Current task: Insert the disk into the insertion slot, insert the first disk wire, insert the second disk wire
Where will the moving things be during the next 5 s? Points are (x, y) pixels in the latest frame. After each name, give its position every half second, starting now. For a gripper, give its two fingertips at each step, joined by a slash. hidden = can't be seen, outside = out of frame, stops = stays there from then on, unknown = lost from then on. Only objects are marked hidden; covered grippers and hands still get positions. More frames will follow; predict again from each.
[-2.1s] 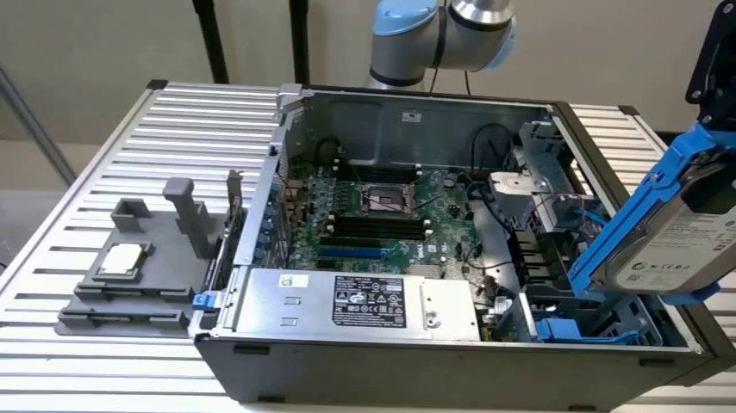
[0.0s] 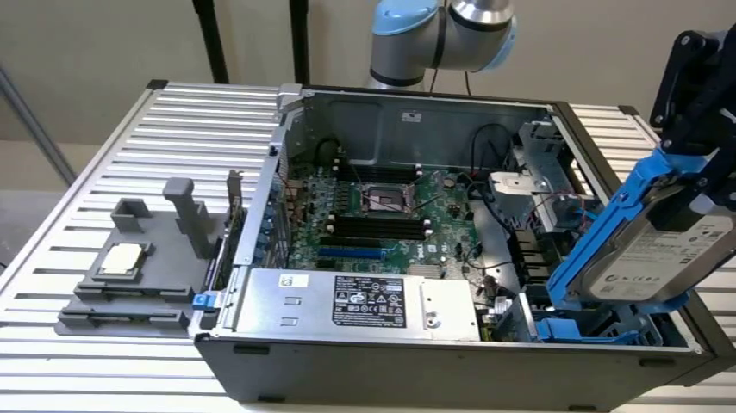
hard disk in blue caddy: (655, 237) (648, 242) (641, 245) (637, 246) (636, 247) (635, 247) (634, 247) (633, 249) stops
black robot gripper: (665, 225)/(659, 211) (655, 229)/(650, 215) (647, 233)/(641, 219) (643, 235)/(637, 221) (642, 235)/(636, 222) (641, 236)/(635, 222) (640, 237)/(634, 223) (639, 238)/(633, 225) (636, 240)/(631, 226) stops

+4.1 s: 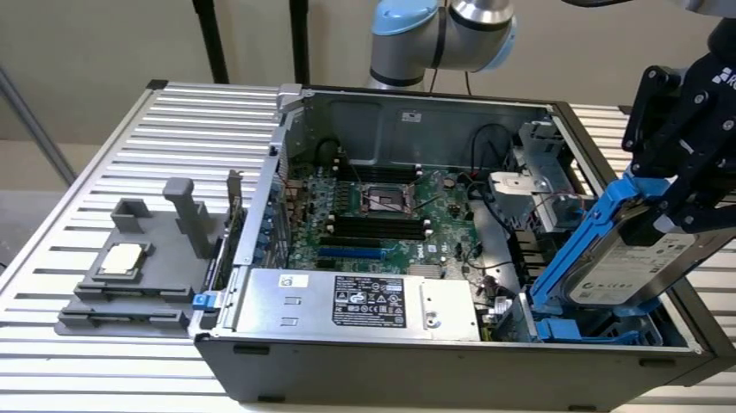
hard disk in blue caddy: (631, 250) (631, 251) (630, 252) (629, 254) (628, 255) (627, 256) (626, 257) (624, 258) (622, 259) (621, 261) (598, 286)
black robot gripper: (636, 240)/(630, 226) (635, 242)/(629, 228) (634, 243)/(628, 229) (632, 245)/(626, 231) (631, 246)/(625, 232) (629, 248)/(623, 234) (628, 249)/(622, 235) (625, 250)/(619, 236) (623, 251)/(617, 237) (620, 253)/(614, 239) (618, 255)/(608, 232)

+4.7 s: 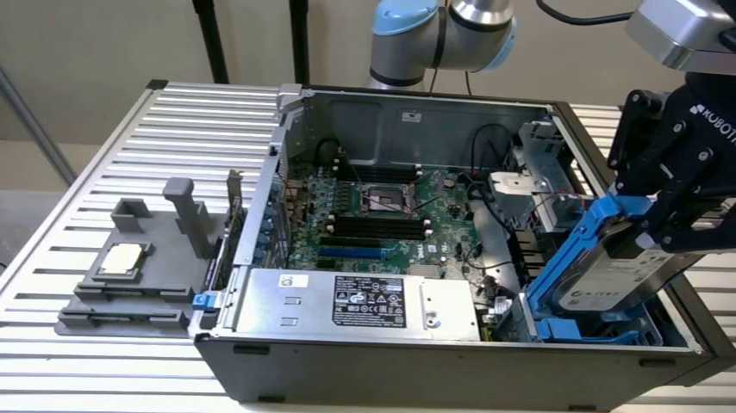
hard disk in blue caddy: (620, 262) (584, 302) (568, 319) stops
black robot gripper: (619, 254)/(613, 240) (618, 256)/(604, 227) (618, 257)/(601, 221) (620, 257)/(603, 221) (626, 250)/(615, 229) stops

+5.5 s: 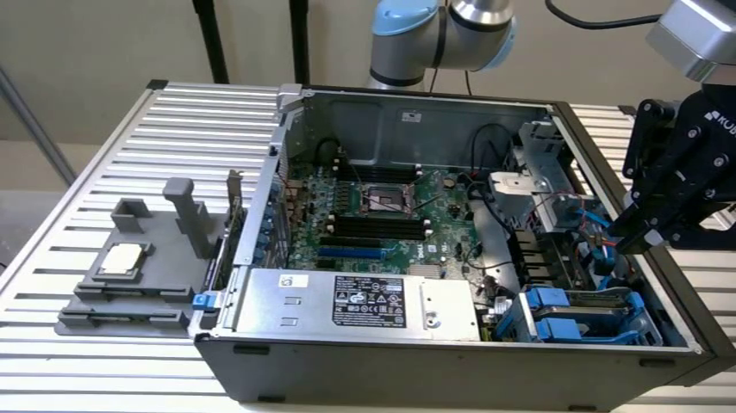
black robot gripper: (627, 249)/(618, 231) (633, 251)/(623, 233) (639, 253)/(629, 235) (645, 255)/(635, 237) (644, 261)/(634, 243) (642, 267)/(633, 249) (632, 270)/(624, 252) (623, 271)/(615, 251) (616, 269)/(607, 246) (609, 267)/(598, 241) (602, 265)/(589, 235)

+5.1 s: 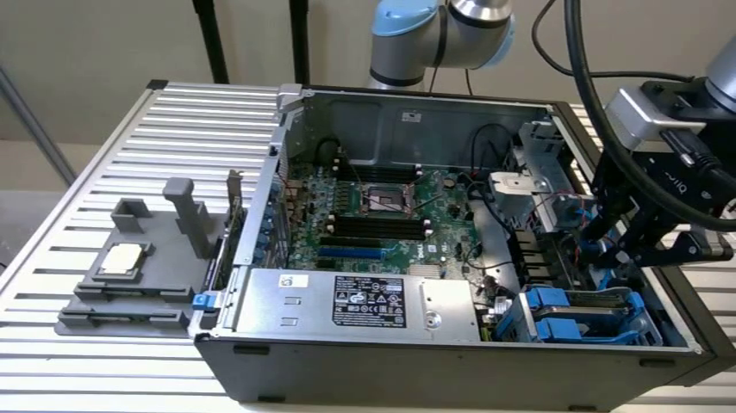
black robot gripper: (600, 265)/(588, 234) (596, 266)/(583, 235) (590, 268)/(578, 236) (598, 283)/(583, 249) (605, 292)/(589, 258) (613, 294)/(596, 259) (620, 295)/(603, 261) (627, 297)/(610, 262) stops

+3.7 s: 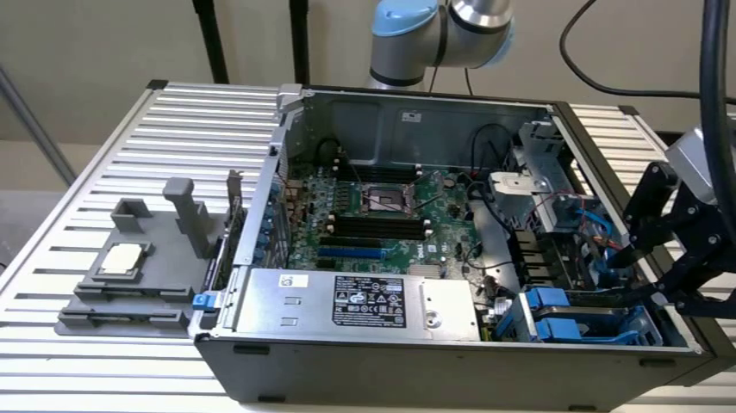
black robot gripper: (630, 297)/(613, 263) (629, 297)/(613, 264) (628, 297)/(613, 266) (628, 297)/(613, 268) (627, 297)/(613, 270) (626, 295)/(615, 271) (625, 293)/(616, 272) (624, 290)/(618, 272) (623, 289)/(619, 273) (619, 283)/(616, 274) (608, 282)/(605, 273)

